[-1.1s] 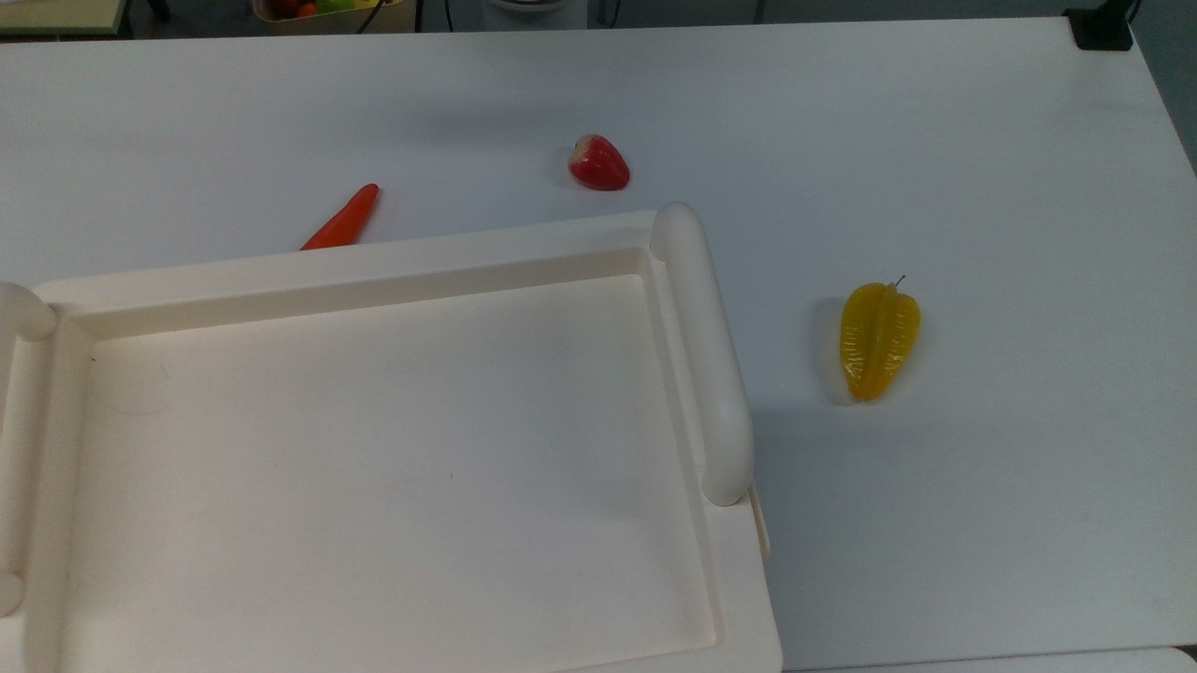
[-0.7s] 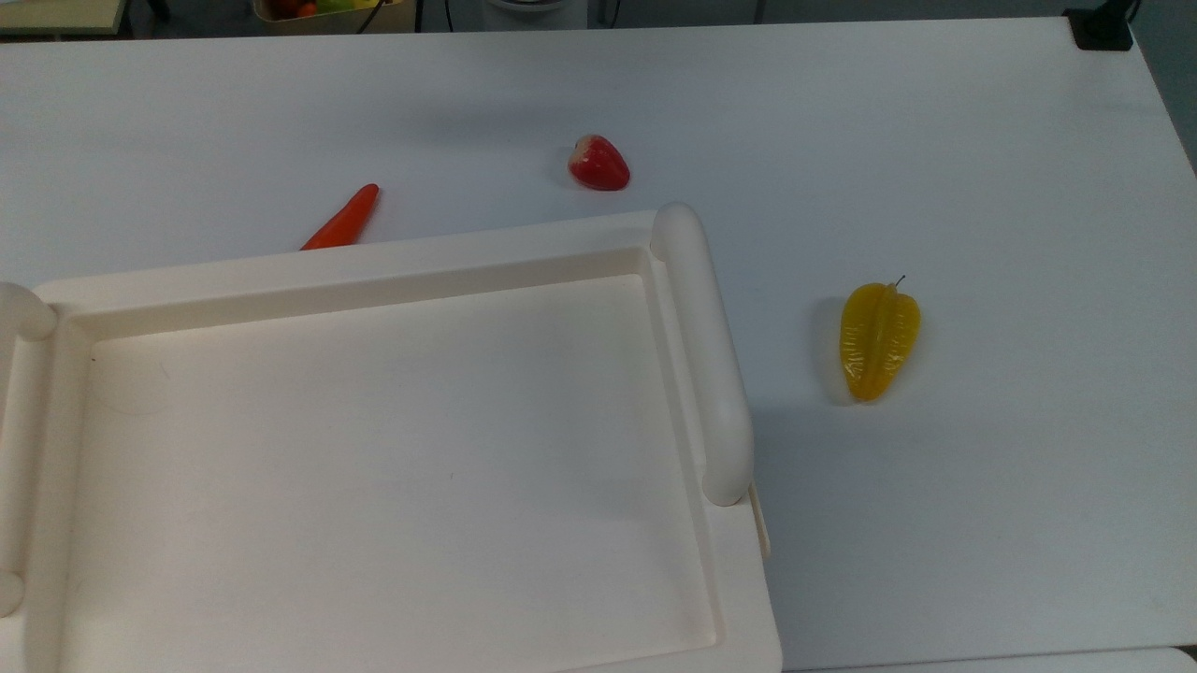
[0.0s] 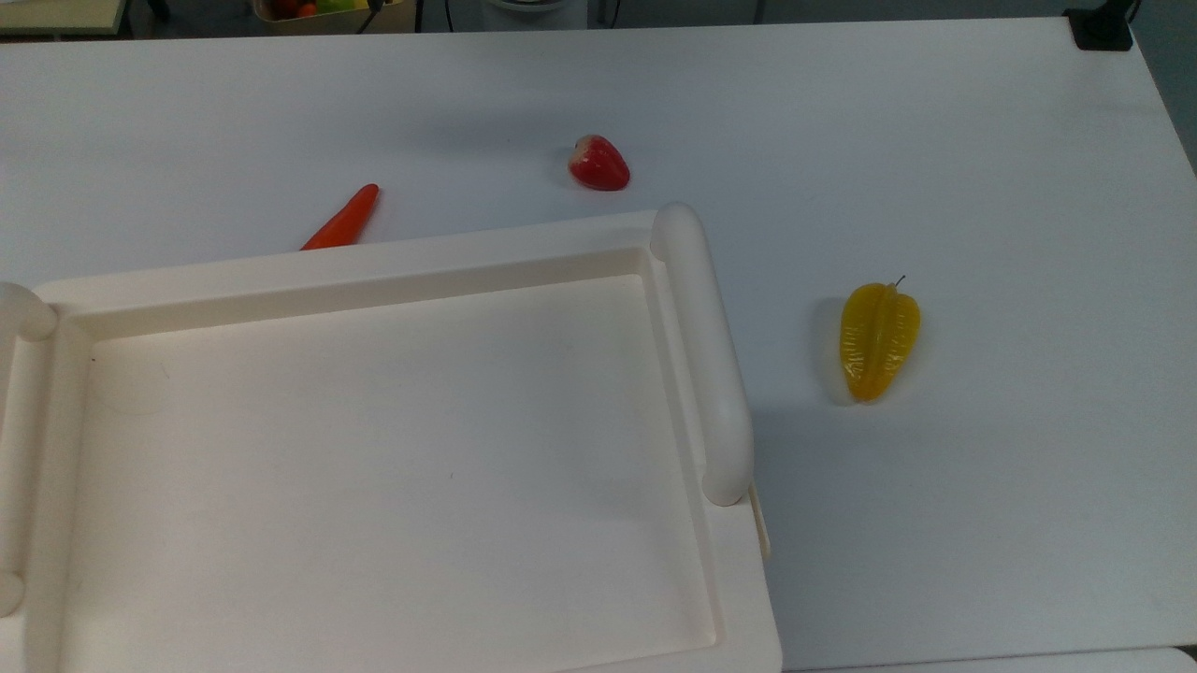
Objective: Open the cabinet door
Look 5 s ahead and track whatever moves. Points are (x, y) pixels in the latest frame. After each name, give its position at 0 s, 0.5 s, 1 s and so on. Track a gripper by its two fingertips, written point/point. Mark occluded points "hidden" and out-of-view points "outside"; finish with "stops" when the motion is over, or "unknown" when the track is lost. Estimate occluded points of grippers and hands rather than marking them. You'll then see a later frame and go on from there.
white cabinet door: hidden hidden hidden hidden hidden hidden hidden hidden (397, 244) (377, 228) (368, 221)
gripper: (289, 11)/(385, 22) (315, 40)/(412, 43) (431, 132)/(540, 123) (504, 209)/(614, 200) (528, 302)/(621, 305) (562, 315)/(604, 316) (566, 316)/(587, 317) (548, 253)/(567, 254) (491, 151)/(512, 152) (346, 30)/(419, 33) outside/(382, 4)

